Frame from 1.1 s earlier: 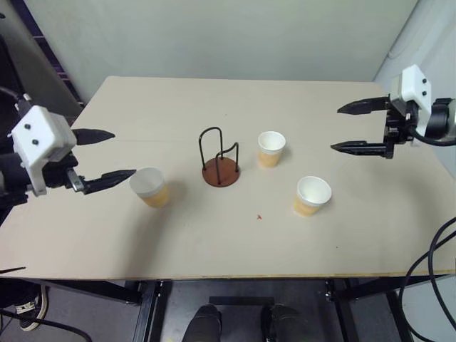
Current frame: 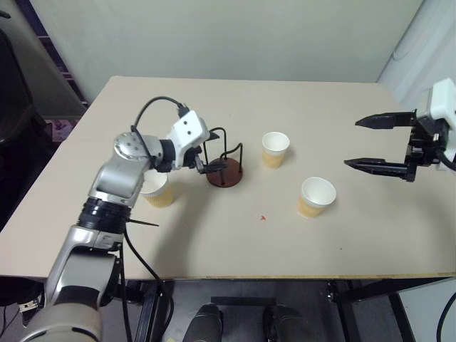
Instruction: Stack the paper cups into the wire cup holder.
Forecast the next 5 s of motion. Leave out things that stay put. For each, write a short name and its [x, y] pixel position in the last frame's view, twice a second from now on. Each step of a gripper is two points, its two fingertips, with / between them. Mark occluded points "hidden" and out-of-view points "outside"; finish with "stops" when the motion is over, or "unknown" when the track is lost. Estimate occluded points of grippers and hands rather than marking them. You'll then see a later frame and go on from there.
black wire cup holder with wooden base: [223, 162] [230, 157] [240, 164] [258, 192] [268, 209] [266, 209] [265, 209] [262, 209] [259, 209] stops
tan and white paper cup: [316, 197] [321, 198] [322, 198] [321, 198] [320, 197] [318, 197] [317, 197] [309, 161] [296, 139] [271, 187] [259, 204]
tan and white paper cup: [155, 187] [160, 187] [161, 188] [158, 188] [156, 188] [154, 189] [153, 190] [149, 191] stops
left gripper: [220, 137]/[229, 165] [230, 151]/[233, 164] [241, 167]/[242, 171] [259, 194]/[259, 199] [261, 202]/[264, 224] [249, 187]/[256, 218] [205, 155]/[216, 189] [193, 158]/[202, 193] [183, 164]/[191, 197] [186, 164]/[195, 197] [202, 150]/[215, 179]
right gripper: [354, 124]/[343, 162] [354, 126]/[342, 164] [351, 135]/[339, 172] [341, 156]/[333, 193] [331, 170]/[327, 206] [319, 181]/[319, 214] [307, 195]/[310, 221] [312, 162]/[303, 182] [310, 139]/[294, 158] [283, 165]/[278, 191] [269, 127]/[272, 164]

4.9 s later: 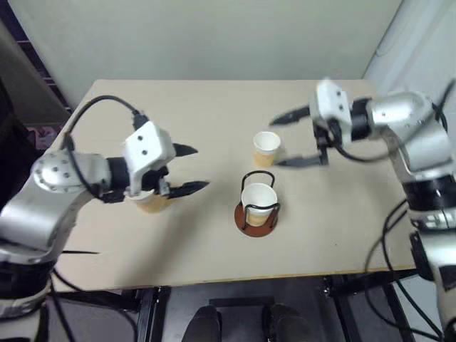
tan and white paper cup: [266, 149] [266, 148] [266, 144] [282, 128] [270, 166] [254, 196] [252, 196] [254, 196] [254, 196] [255, 196] [258, 196]
tan and white paper cup: [147, 192] [145, 194] [149, 192] [144, 192] [143, 190] [142, 191] [139, 190] [141, 190] [139, 179] [215, 166] [253, 172]
left gripper: [199, 151]/[210, 182] [216, 145]/[234, 165] [206, 148]/[225, 170] [187, 167]/[193, 202] [191, 180]/[197, 214] [182, 175]/[189, 209] [131, 183]/[135, 214] [135, 183]/[144, 204] [143, 188]/[147, 192] [208, 172]/[215, 182] [245, 176]/[246, 189]
right gripper: [269, 125]/[274, 164] [269, 134]/[265, 163] [264, 145]/[258, 153] [307, 123]/[285, 145] [281, 167]/[269, 182] [259, 172]/[271, 204] [249, 130]/[252, 170] [242, 138]/[245, 181] [247, 135]/[249, 177] [314, 143]/[317, 184] [339, 147]/[340, 188]

